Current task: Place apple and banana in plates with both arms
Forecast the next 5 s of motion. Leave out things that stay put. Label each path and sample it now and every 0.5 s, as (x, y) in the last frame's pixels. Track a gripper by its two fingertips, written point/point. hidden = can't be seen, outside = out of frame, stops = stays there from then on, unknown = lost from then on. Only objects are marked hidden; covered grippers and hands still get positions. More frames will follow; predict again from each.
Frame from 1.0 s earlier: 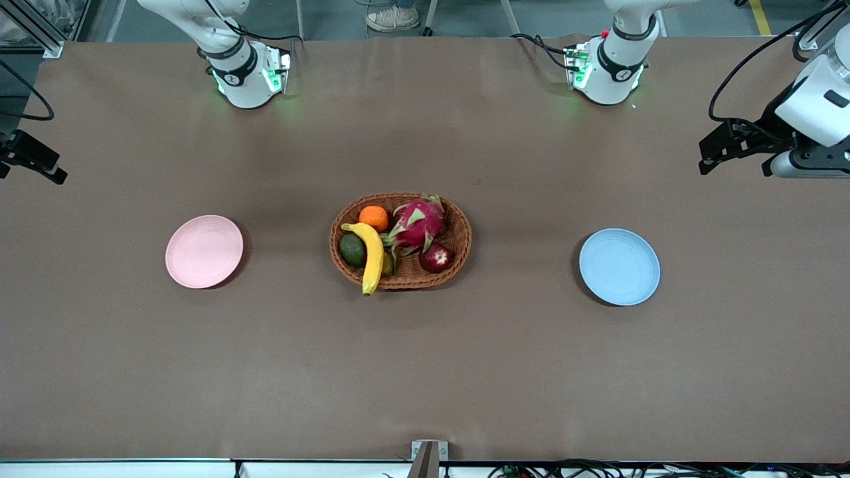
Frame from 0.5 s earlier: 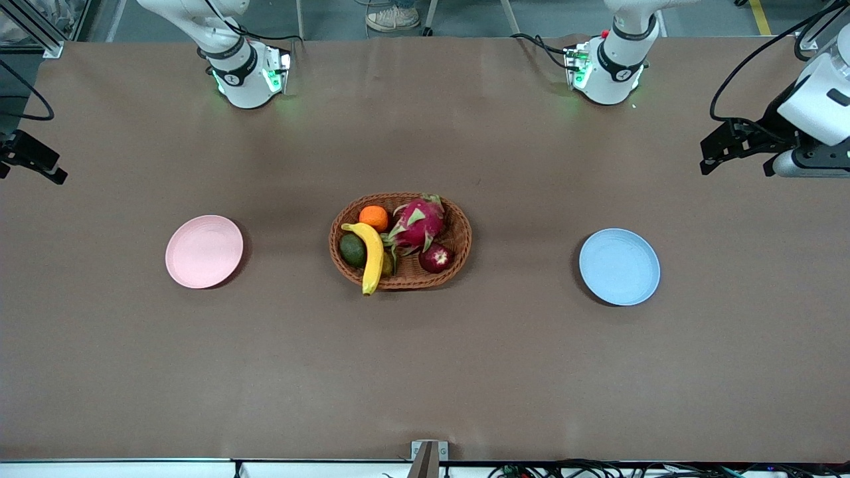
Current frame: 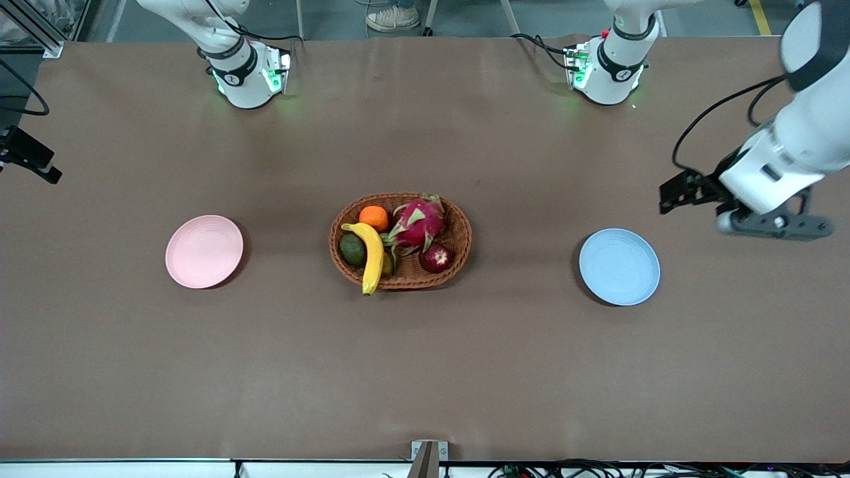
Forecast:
yellow banana: (371, 255) (371, 255) (371, 255) (371, 255) (371, 255) (371, 255) (371, 255) (374, 256) (376, 256) (363, 253) (354, 251)
red apple: (436, 258) (436, 258) (436, 258) (436, 258) (436, 258) (436, 258) (436, 258) (436, 258) (436, 258) (435, 255) (477, 252)
brown kiwi: (384, 263) (384, 263) (384, 263) (384, 263) (384, 263) (384, 263) hidden hidden hidden (368, 264) (367, 264)
robot's left gripper: (661, 211)/(712, 216) (547, 241)/(591, 234) (477, 265)/(512, 248) (445, 269)/(474, 249) (428, 265)/(455, 242) (425, 272)/(450, 250) (419, 266)/(442, 245) (422, 267)/(444, 246) (423, 266)/(442, 249) (424, 265)/(443, 247) (454, 257)/(475, 237)
robot's right gripper: (2, 175)/(58, 180) (60, 197)/(111, 197) (201, 230)/(244, 217) (307, 253)/(342, 237) (345, 258)/(372, 244) (357, 256)/(383, 243) (364, 258)/(387, 247) (368, 258)/(386, 248) (370, 257)/(385, 250) (358, 252)/(373, 245) (348, 248)/(362, 241)

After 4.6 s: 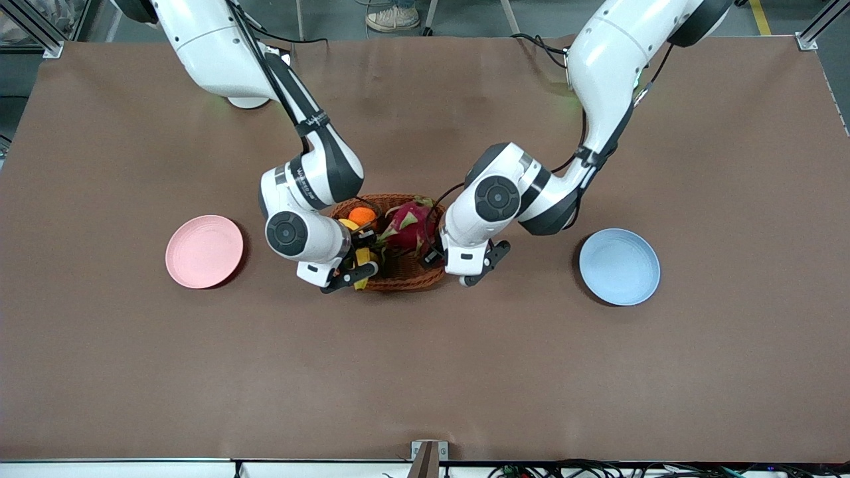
yellow banana: (360, 252) (352, 251) (300, 258) (193, 274) (177, 263) (191, 254) (195, 253) stops
red apple: (434, 254) (489, 251) (548, 250) (604, 255) (621, 265) stops
robot's left gripper: (425, 261)/(445, 242) (467, 258)/(489, 238) (550, 263)/(574, 243) (596, 265)/(619, 248) (618, 273)/(639, 258) (615, 276)/(636, 262) (611, 280)/(638, 262) (654, 280)/(691, 264) (706, 256)/(757, 245) (741, 194)/(801, 188) (732, 168)/(793, 163)
robot's right gripper: (354, 250)/(368, 243) (348, 248)/(362, 242) (310, 257)/(327, 254) (187, 273)/(203, 276) (173, 262)/(188, 264) (187, 253)/(202, 255) (178, 253)/(206, 256) (88, 247)/(130, 251) (9, 240)/(63, 244) outside/(37, 228) outside/(34, 219)

